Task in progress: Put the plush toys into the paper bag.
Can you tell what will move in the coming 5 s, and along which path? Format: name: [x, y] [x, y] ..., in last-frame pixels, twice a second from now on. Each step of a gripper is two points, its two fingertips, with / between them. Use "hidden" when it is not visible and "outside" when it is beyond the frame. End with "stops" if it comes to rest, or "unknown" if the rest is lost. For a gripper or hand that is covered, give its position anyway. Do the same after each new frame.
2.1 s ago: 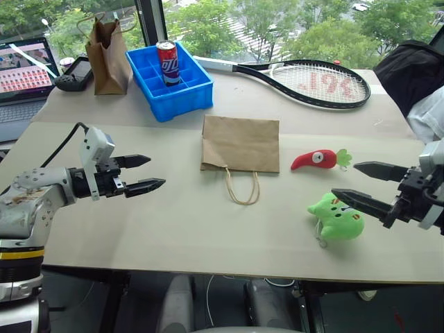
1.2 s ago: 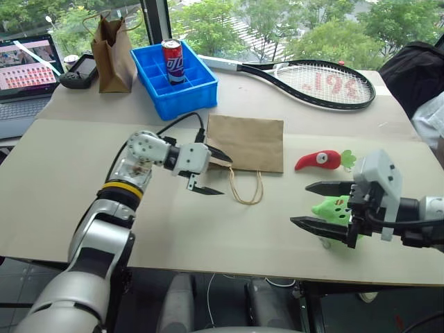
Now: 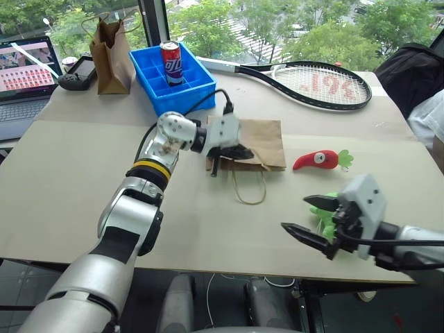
brown paper bag: [246, 145] [250, 154] [249, 155] [244, 157] [245, 159] [248, 166] [249, 157] [247, 149] [248, 149] [248, 151] [251, 153]
green plush toy: [338, 216] [338, 216] [338, 216] [338, 216] [338, 216] [338, 216] [338, 216] [338, 216] [338, 216] [341, 215] [326, 202]
left gripper: [253, 154]/[254, 157] [267, 141]/[267, 144] [268, 140]/[269, 143] [262, 151]/[263, 153] [272, 136]/[273, 138] [275, 121]/[275, 123] [273, 90]/[274, 92] [271, 92]/[271, 94] [272, 110]/[272, 113] [274, 116]/[275, 118] [281, 121]/[282, 123]
right gripper: [303, 199]/[280, 224] [271, 188]/[261, 193] [260, 174]/[258, 176] [265, 173]/[263, 175] [261, 174]/[259, 176] [252, 179]/[249, 181] [246, 181]/[244, 183] [248, 171]/[246, 173] [315, 184]/[296, 194] [355, 206]/[336, 217] [334, 201]/[324, 208]

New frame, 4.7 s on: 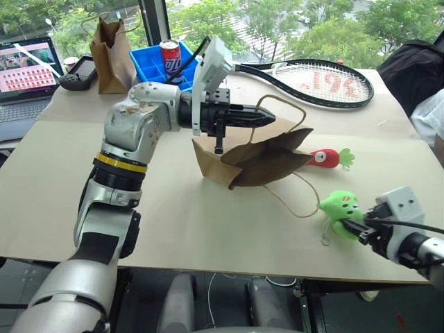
brown paper bag: [248, 152] [253, 153] [255, 153] [237, 151] [234, 154] [236, 157] [236, 157] [237, 157] [232, 158] [228, 157] [223, 156]
green plush toy: [343, 214] [315, 194] [280, 179] hidden hidden [237, 169] hidden hidden hidden hidden hidden
red carrot plush toy: [321, 160] [321, 160] [321, 160] [324, 158] [324, 158] [324, 158] [325, 155] [326, 150] [309, 148] [283, 159] [257, 169]
left gripper: [275, 117]/[276, 119] [285, 123]/[287, 125] [295, 121]/[296, 123] [307, 116]/[308, 118] [288, 119]/[290, 120] [262, 123]/[263, 124] [263, 125]/[265, 127] [266, 127]/[267, 129] [270, 124]/[271, 126] [271, 122]/[272, 125] [272, 121]/[274, 123]
right gripper: [352, 212]/[341, 220] [322, 194]/[314, 199] [289, 181]/[283, 185] [253, 167]/[248, 171] [256, 166]/[244, 171] [270, 169]/[248, 175] [299, 160]/[284, 167] [320, 148]/[313, 152] [318, 143]/[312, 149] [299, 152]/[288, 163] [280, 160]/[265, 177]

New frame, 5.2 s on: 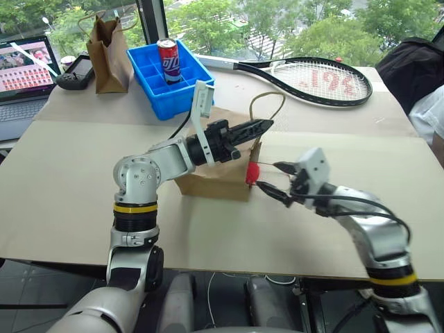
brown paper bag: [221, 156] [221, 157] [221, 157] [216, 151] [210, 140] [233, 140] [219, 135] [215, 137] [213, 137] [212, 137] [224, 139]
red carrot plush toy: [247, 173] [248, 177] [248, 176] [241, 164] [225, 139] [221, 126] [212, 130] [207, 130] [204, 130] [202, 130] hidden
left gripper: [273, 120]/[274, 122] [271, 121]/[272, 123] [268, 121]/[269, 123] [251, 108]/[252, 110] [205, 74]/[207, 76] [219, 61]/[220, 63] [222, 105]/[223, 109] [205, 105]/[212, 113] [196, 117]/[209, 130] [187, 129]/[205, 146] [199, 128]/[209, 139]
right gripper: [273, 164]/[255, 182] [279, 170]/[267, 182] [272, 173]/[268, 178] [266, 148]/[264, 149] [255, 97]/[253, 99] [248, 62]/[246, 64] [250, 118]/[248, 120] [239, 122]/[238, 124] [227, 130]/[225, 132] [215, 137]/[213, 139] [259, 147]/[258, 149]

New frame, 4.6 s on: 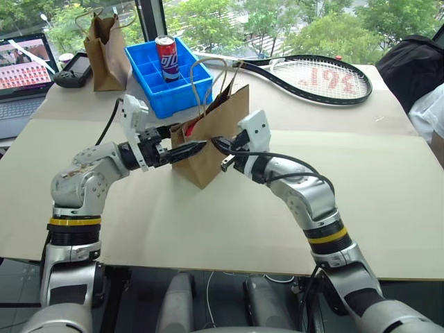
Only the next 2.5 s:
brown paper bag: [210, 137] [228, 139] [246, 142] [246, 181] [244, 184] [244, 184]
red carrot plush toy: [201, 130] hidden hidden hidden [223, 173] [223, 173]
left gripper: [191, 126]/[207, 142] [201, 128]/[210, 138] [210, 131]/[212, 134] [211, 158]/[211, 165] [194, 142]/[194, 166] [144, 149]/[152, 171]
right gripper: [213, 137]/[211, 139] [271, 150]/[269, 152] [329, 163]/[327, 165] [333, 177]/[331, 179] [337, 176]/[336, 178] [346, 178]/[343, 182]

